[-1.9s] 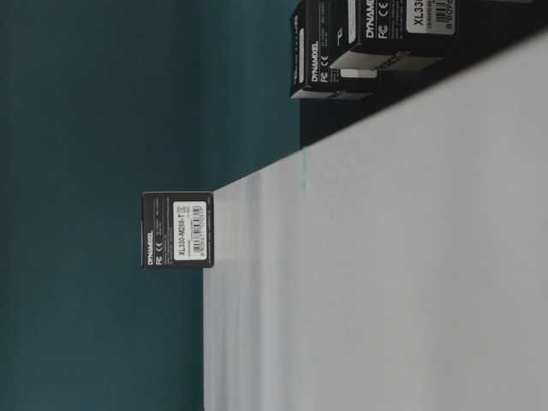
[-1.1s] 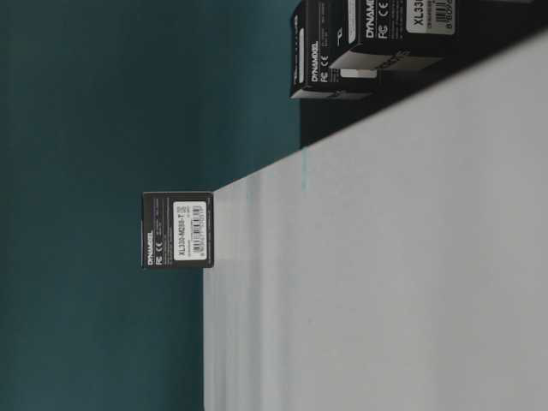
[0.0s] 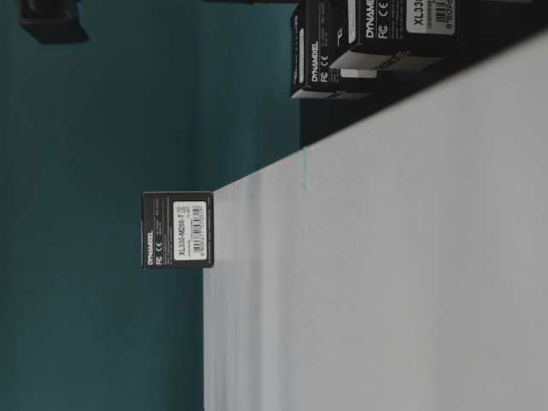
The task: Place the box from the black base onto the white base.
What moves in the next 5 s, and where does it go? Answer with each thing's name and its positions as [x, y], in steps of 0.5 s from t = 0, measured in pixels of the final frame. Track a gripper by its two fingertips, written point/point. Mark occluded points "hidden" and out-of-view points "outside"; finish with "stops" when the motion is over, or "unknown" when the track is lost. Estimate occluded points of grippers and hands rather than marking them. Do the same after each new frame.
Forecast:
black Dynamixel box: [336, 49] [336, 49] [335, 54] [310, 57] [183, 86] [125, 199] [172, 232] [177, 237] stops
black robot gripper: outside [353, 0]/[324, 15] [358, 31]/[332, 51] [329, 43]/[310, 57] [207, 74]/[197, 85] [148, 189]/[146, 192] [195, 222]/[188, 220] [201, 228]/[193, 225] [200, 235]/[189, 227] [121, 171]/[125, 166] outside

